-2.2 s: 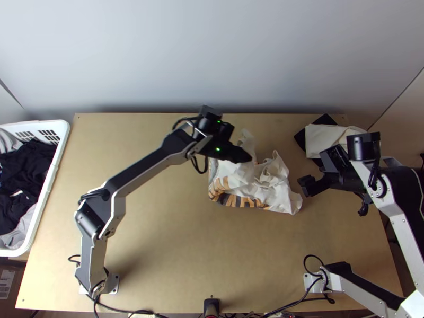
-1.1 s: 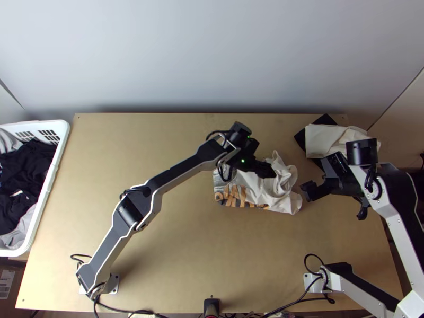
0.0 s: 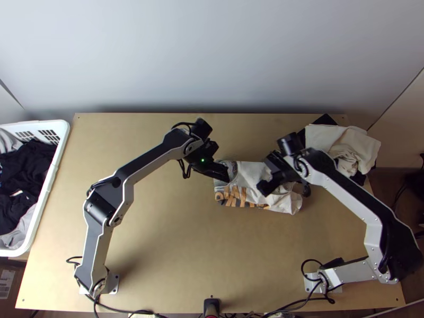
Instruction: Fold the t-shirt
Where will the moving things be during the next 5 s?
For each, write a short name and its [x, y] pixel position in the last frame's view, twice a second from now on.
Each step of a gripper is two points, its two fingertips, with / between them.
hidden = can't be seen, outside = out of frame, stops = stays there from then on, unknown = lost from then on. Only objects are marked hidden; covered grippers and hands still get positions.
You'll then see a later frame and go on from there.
white t-shirt with orange print: [257, 185] [258, 185] [257, 185] [257, 185] [257, 185] [257, 185] [256, 183] [266, 173] [284, 158] [301, 143] [358, 131]
robot's left gripper: [213, 178]/[229, 183] [210, 182]/[226, 188] [211, 175]/[227, 180] [206, 157]/[223, 164] [192, 154]/[209, 161] [187, 153]/[204, 160] [186, 153]/[203, 160] [185, 154]/[202, 161] [177, 149]/[195, 155] [164, 148]/[183, 153] [159, 151]/[178, 155]
robot's right gripper: [257, 189]/[274, 175] [283, 195]/[301, 183] [286, 188]/[305, 176] [264, 197]/[278, 175] [251, 211]/[259, 186] [251, 214]/[257, 191] [249, 203]/[257, 182] [252, 191]/[253, 188] [267, 166]/[269, 163] [306, 130]/[309, 128] [378, 111]/[382, 110]

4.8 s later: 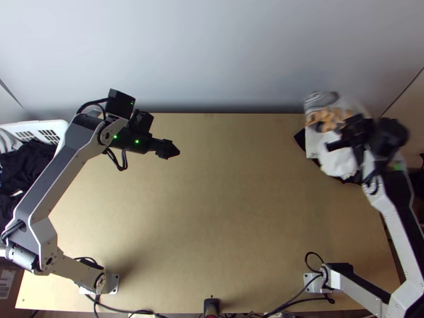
white t-shirt with orange print: [339, 134] [388, 127] [380, 131] [357, 128] [346, 135] [345, 138] [345, 139] [344, 140] stops
robot's left gripper: [161, 149]/[179, 154] [156, 152]/[174, 156] [144, 153]/[163, 157] [133, 157]/[152, 159] [134, 158]/[153, 160] [135, 158]/[154, 161] [136, 158]/[155, 161] [135, 160]/[154, 162] [129, 165]/[149, 168] [118, 152]/[140, 157] [87, 157]/[115, 161]
robot's right gripper: [349, 115]/[353, 114] [404, 110]/[408, 109] [389, 115]/[393, 114] [351, 114]/[354, 113] [337, 132]/[340, 132] [329, 147]/[348, 143] [335, 131]/[364, 125] [325, 125]/[350, 122] [322, 146]/[344, 143] [333, 119]/[360, 117] [315, 142]/[345, 137]

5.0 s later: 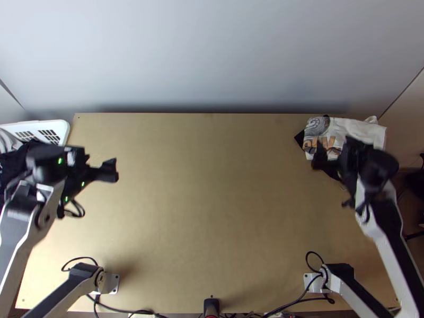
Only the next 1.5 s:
robot's left gripper: [87, 157]/[115, 161] [70, 189]/[99, 189] [75, 197]/[103, 197] [82, 200]/[108, 199]
robot's right gripper: [315, 142]/[345, 137] [323, 186]/[354, 185] [319, 193]/[347, 194] [317, 194]/[345, 196]

